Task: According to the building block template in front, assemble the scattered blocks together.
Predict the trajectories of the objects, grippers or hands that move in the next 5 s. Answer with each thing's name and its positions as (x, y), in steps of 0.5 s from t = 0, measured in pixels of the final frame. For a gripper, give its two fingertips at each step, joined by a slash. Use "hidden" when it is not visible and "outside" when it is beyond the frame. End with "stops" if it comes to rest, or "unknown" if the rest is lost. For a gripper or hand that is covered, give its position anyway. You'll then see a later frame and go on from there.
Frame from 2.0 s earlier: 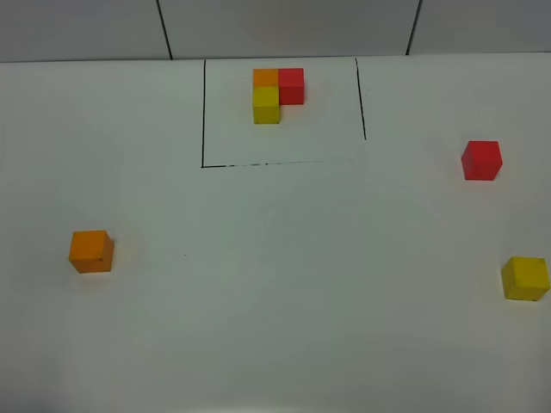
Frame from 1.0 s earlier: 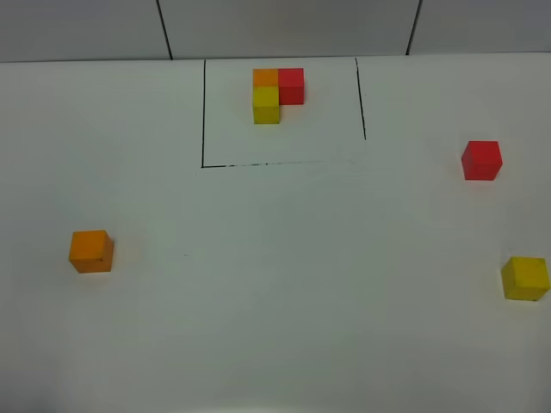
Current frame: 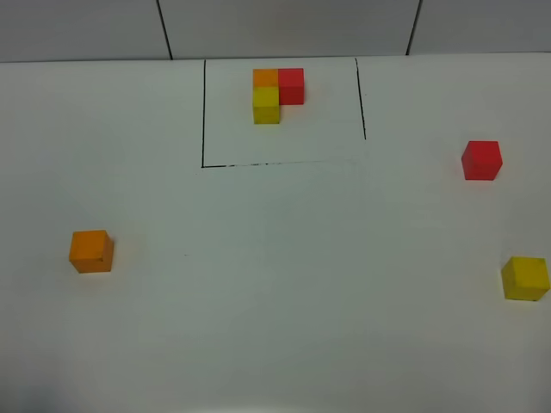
orange block: (91, 251) (91, 251) (91, 251) (91, 251) (91, 251) (91, 251) (95, 238) (176, 193) (244, 177) (261, 181) (278, 184)
left gripper: outside outside (48, 240)/(5, 242) (89, 241)/(18, 240) (109, 248)/(36, 250) (116, 262)/(48, 264) (110, 248)/(74, 247) (184, 207)/(162, 198) (251, 198)/(235, 189) (261, 202)/(253, 186) (271, 206)/(270, 184)

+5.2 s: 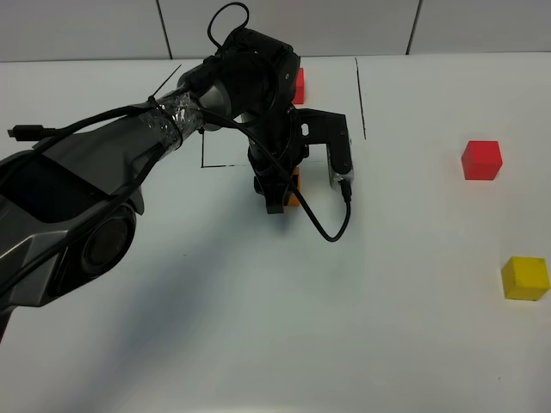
left gripper: (275, 207)/(279, 183) (283, 204)/(282, 173) (290, 200)/(284, 163) (270, 143)/(251, 116) (214, 96)/(166, 68) (134, 50)/(62, 27) (71, 66)/(16, 57) (22, 126)/(0, 129) outside outside outside

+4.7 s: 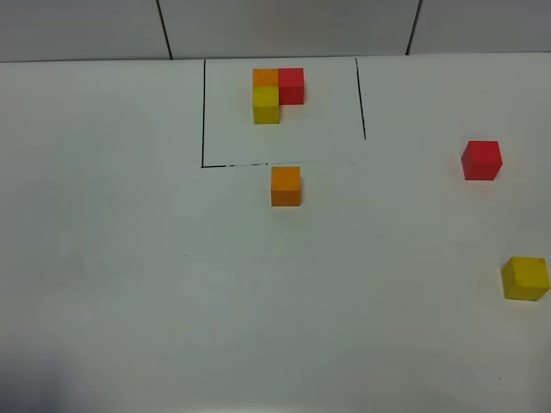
right gripper: outside outside outside outside outside outside outside outside outside (508, 157)/(549, 151) (477, 152)/(533, 147)

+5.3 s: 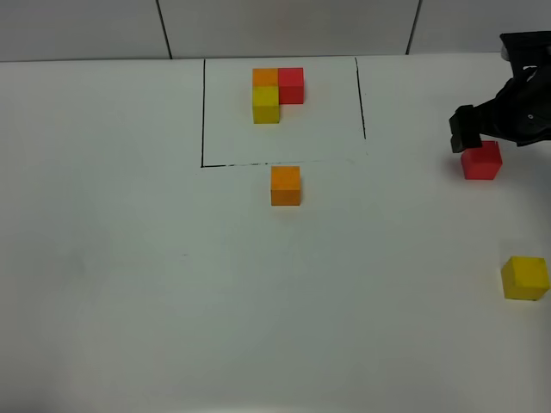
red block: (481, 160) (481, 160) (481, 160) (482, 162) (450, 180) (391, 187) (343, 180) (326, 183) (319, 189) stops
right gripper: (457, 150)/(521, 144) (455, 155)/(518, 149) (453, 164)/(515, 158) (463, 174)/(508, 168) (447, 198)/(465, 180) (397, 206)/(400, 182) (349, 197)/(349, 173) (331, 201)/(331, 176) (324, 207)/(324, 182) stops

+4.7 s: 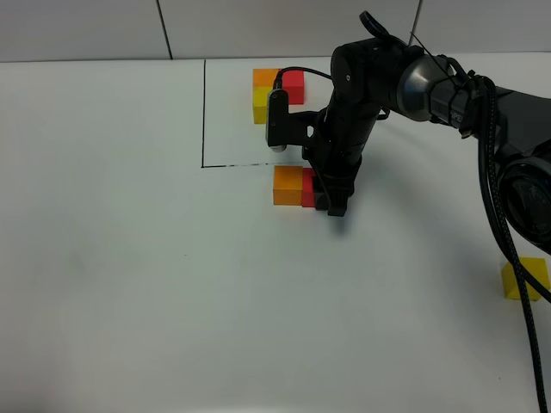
yellow block: (525, 278) (525, 278) (525, 278) (525, 278) (525, 278) (525, 278) (525, 278) (497, 270) (450, 258) (378, 244) (305, 239)
right gripper: (322, 206)/(323, 181) (323, 206)/(322, 181) (324, 206)/(323, 181) (353, 206)/(361, 178) (383, 206)/(400, 175) (424, 228)/(456, 205) (474, 264)/(524, 256) (469, 274)/(522, 272) (429, 265)/(474, 264) (360, 255)/(397, 253) (285, 249)/(325, 246)

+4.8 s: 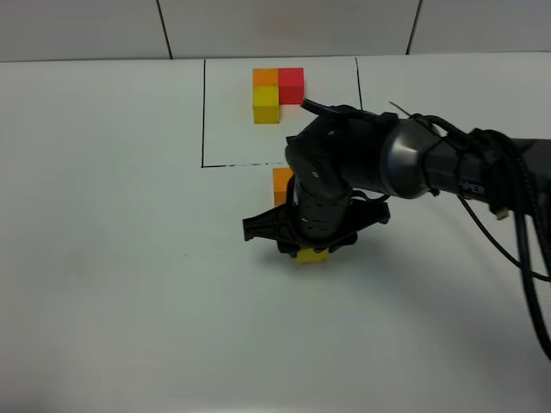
yellow block: (313, 242) (289, 232) (294, 221) (294, 218) (294, 214) (293, 212) (292, 212) stops
right gripper: (293, 252)/(332, 249) (270, 242)/(308, 240) (275, 231)/(313, 230) (275, 228)/(313, 226) (275, 225)/(313, 223) (274, 223)/(311, 221) (273, 223)/(311, 221) (272, 222)/(309, 220) (271, 221)/(308, 219) (271, 222)/(308, 219) (252, 223)/(318, 218)

